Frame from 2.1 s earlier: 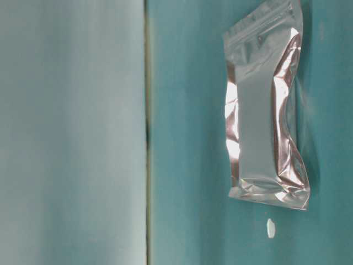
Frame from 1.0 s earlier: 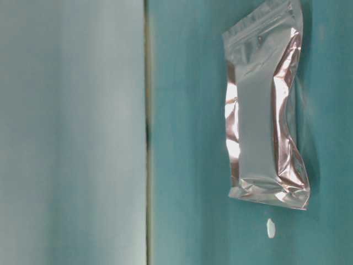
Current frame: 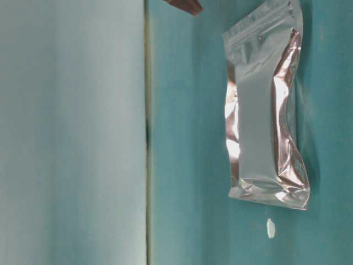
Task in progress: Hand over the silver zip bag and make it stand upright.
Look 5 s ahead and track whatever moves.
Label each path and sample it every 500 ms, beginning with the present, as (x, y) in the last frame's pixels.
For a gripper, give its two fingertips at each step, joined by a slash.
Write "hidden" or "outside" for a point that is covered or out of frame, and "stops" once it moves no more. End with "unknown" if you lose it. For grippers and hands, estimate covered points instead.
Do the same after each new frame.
silver zip bag: (265, 109) (265, 109) (265, 109) (265, 110) (263, 111) (262, 111) (253, 115) (233, 122) (185, 91) (151, 89) (154, 112)
left gripper: (199, 12)/(234, 0) (231, 14)/(265, 0) (233, 18)/(267, 3) (236, 31)/(267, 17) (249, 44)/(270, 34) (262, 57)/(272, 51) (249, 70)/(251, 66) (196, 83)/(198, 80) (133, 72)/(133, 70) (97, 87)/(96, 85) (104, 116)/(103, 116)

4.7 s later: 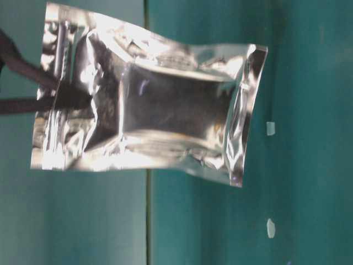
silver zip bag: (145, 99) (160, 120) (166, 123) (169, 124) (168, 124) (167, 125) (167, 125) (168, 125) (168, 124) (170, 123) (170, 121)
left gripper: (92, 100)/(90, 99) (112, 126)/(110, 125) (131, 129)/(129, 129) (136, 130)/(134, 129) (134, 131)/(132, 130) (132, 131)/(130, 131) (132, 131)/(130, 130) (132, 131)/(130, 130) (133, 130)/(131, 129) (136, 128)/(134, 128) (148, 121)/(134, 124)
right gripper: outside outside outside outside outside (188, 213)/(171, 206) (205, 178)/(188, 175) (224, 143)/(206, 143) (233, 122)/(217, 125) (231, 122)/(219, 127) (230, 124)/(221, 128)

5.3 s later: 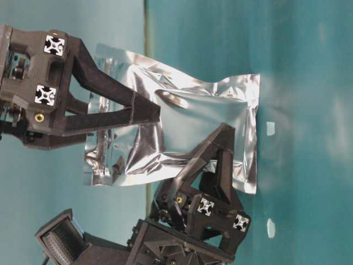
left gripper: (160, 113)/(131, 121) (140, 90)/(116, 102) (103, 55)/(84, 60) (66, 20)/(51, 18) outside outside outside outside outside outside outside

